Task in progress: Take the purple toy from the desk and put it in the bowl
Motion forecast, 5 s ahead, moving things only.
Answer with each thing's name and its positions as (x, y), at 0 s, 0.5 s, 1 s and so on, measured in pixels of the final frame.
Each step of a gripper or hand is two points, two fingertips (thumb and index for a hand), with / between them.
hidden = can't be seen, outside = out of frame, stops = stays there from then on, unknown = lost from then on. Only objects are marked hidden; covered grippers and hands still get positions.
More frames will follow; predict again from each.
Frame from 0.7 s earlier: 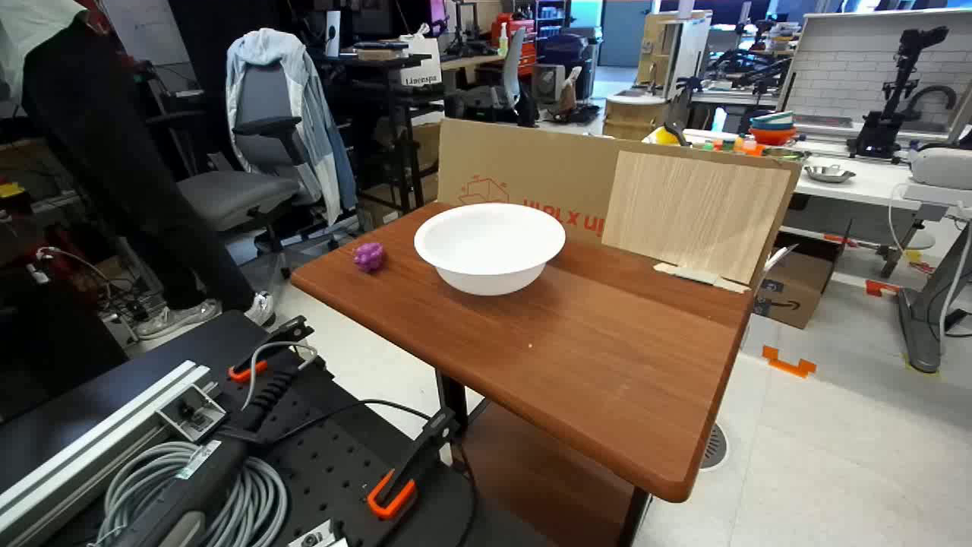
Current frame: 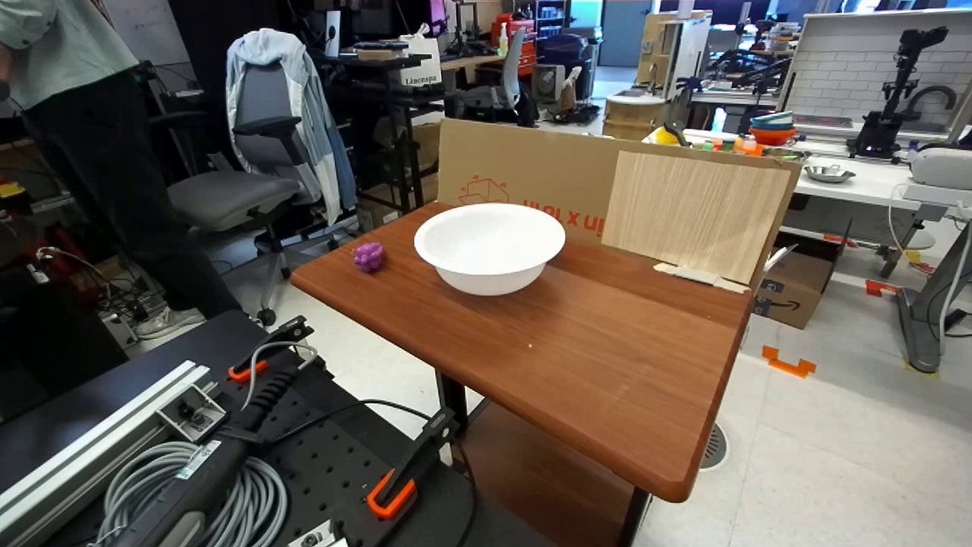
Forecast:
human hand: outside outside (18, 79)/(9, 100) (31, 82)/(25, 103) (39, 86)/(37, 107) stops
gripper: outside outside outside outside (404, 51)/(317, 52) (382, 145)/(307, 140) (412, 191)/(349, 192) (424, 198)/(367, 204) (407, 194)/(352, 203) (402, 227)/(350, 233) (408, 248)/(360, 251)

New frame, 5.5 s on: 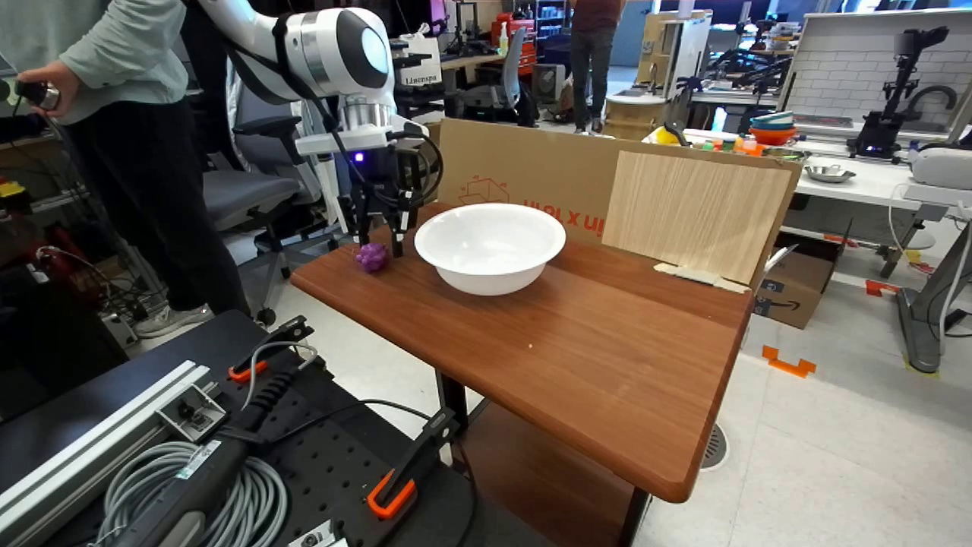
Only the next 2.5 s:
purple toy grapes: (374, 257) (367, 239) (402, 183) (494, 161) (507, 197) (486, 236)
human hand: (17, 78)/(30, 109) (11, 83)/(18, 111) (0, 78)/(3, 110) (0, 78)/(6, 104) (6, 78)/(13, 104) (11, 79)/(18, 105)
gripper: (399, 255)/(369, 257) (387, 252)/(368, 252) (405, 166)/(385, 167) (529, 163)/(505, 161) (533, 206)/(512, 202) (512, 209)/(476, 202)

